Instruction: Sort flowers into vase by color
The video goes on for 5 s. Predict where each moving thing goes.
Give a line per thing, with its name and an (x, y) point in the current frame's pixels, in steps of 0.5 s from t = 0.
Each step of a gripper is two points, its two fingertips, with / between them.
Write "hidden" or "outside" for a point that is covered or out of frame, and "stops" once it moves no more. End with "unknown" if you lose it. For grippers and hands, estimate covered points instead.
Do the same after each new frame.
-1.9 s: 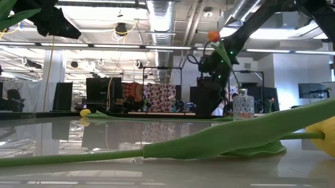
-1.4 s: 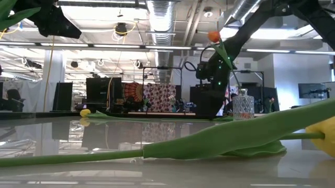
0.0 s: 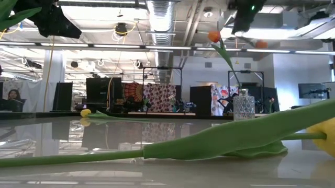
orange tulip: (247, 39) (229, 21) (210, 2) hidden hidden hidden (113, 1) (115, 1) (117, 1) (121, 1) (124, 1)
robot's left gripper: (79, 38)/(81, 35) (82, 32)/(84, 28) outside outside outside outside outside outside outside outside outside
robot's right gripper: (230, 36)/(230, 36) outside outside outside outside outside outside (150, 11)/outside outside outside outside

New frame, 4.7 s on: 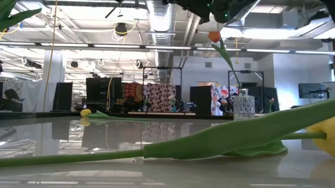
orange tulip: (122, 1) (124, 1) hidden hidden (241, 31) (242, 31) (245, 31) (245, 35) (246, 48) (250, 60) (252, 62)
robot's left gripper: outside outside outside outside outside outside outside outside (96, 6)/(99, 2) (101, 19)/(103, 16) (104, 24)/(106, 22)
robot's right gripper: outside outside outside outside (233, 35)/(233, 35) (240, 44)/(240, 44) (240, 39)/(240, 39) (243, 45)/(243, 45) (242, 56)/(242, 57) (251, 48)/(253, 54) (261, 16)/(261, 26)

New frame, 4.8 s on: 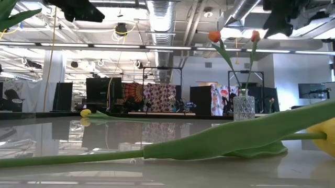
robot's left gripper: (102, 21)/(104, 18) (109, 34)/(112, 34) (100, 15)/(102, 12) (87, 7)/(89, 3) (86, 15)/(87, 11) (86, 15)/(87, 11) (86, 15)/(87, 11) (86, 15)/(87, 10) (84, 17)/(86, 13) (84, 18)/(87, 14) (84, 20)/(87, 16)
robot's right gripper: (262, 30)/(263, 39) outside outside (121, 40)/(123, 48) (132, 120)/(137, 121) (129, 110)/(135, 111) (135, 118)/(139, 118) (139, 119)/(142, 118) (127, 97)/(130, 97) (101, 98)/(108, 99) (93, 99)/(101, 100)

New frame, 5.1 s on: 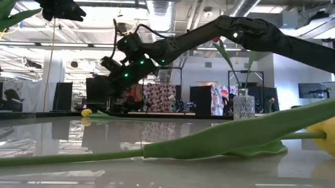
yellow tulip: (107, 115) (107, 115) (107, 115) (107, 115) (107, 115) (101, 115) (101, 96) (108, 71) (103, 68) (98, 66) (92, 62)
robot's left gripper: (84, 21)/(86, 17) (87, 22)/(91, 20) (105, 42)/(111, 41) (116, 84)/(118, 84) (111, 109)/(107, 111) (102, 122)/(99, 123) (104, 98)/(104, 98) (126, 62)/(126, 62) (126, 62)/(126, 62) (123, 60)/(123, 60) (125, 61)/(124, 56)
robot's right gripper: (91, 98)/(98, 98) (117, 43)/(122, 46) outside outside outside/(205, 1) outside/(202, 5) (210, 9)/(206, 15) (149, 40)/(148, 28) (140, 64)/(138, 51) (139, 65)/(137, 54) (135, 64)/(135, 64)

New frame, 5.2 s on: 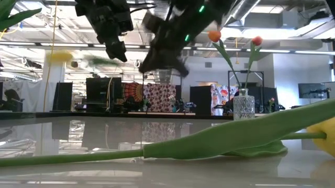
orange tulip: (252, 64) (252, 64) (252, 64) (252, 65) (250, 65) (246, 65) stops
yellow tulip: (90, 60) (190, 12) (221, 12) (235, 25) (240, 33) (238, 36) (232, 45) (230, 58) (231, 64) stops
robot's left gripper: (126, 60)/(124, 54) (141, 55)/(140, 50) (142, 57)/(141, 52) (141, 58)/(141, 53) (141, 58)/(141, 53) (141, 58)/(140, 53) (141, 58)/(141, 53) (141, 58)/(140, 53) (140, 58)/(139, 53) (150, 42)/(147, 38) outside
robot's right gripper: (140, 74)/(140, 73) (194, 26)/(194, 26) (224, 33)/(225, 33) (231, 43)/(231, 43) (238, 44)/(238, 44) (235, 52)/(235, 52) (233, 55)/(234, 56) (232, 57)/(234, 58) (233, 46)/(237, 47) (217, 18)/(218, 21) (222, 14)/(216, 20)

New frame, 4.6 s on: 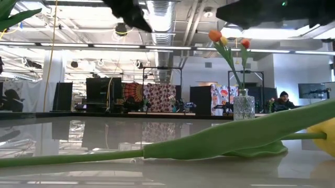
yellow tulip: (230, 140) (230, 140) (230, 140) (230, 140) (231, 140) (231, 139) (227, 117) (206, 26) hidden hidden hidden
robot's left gripper: (151, 34)/(148, 30) outside outside outside (123, 102)/(106, 94) (146, 166)/(149, 187) (164, 147)/(164, 148) (174, 20)/(174, 20) outside outside outside
robot's right gripper: (216, 13)/(216, 17) (224, 16)/(216, 23) (232, 31)/(221, 38) (237, 12)/(224, 22) outside/(243, 6) outside outside outside outside outside outside

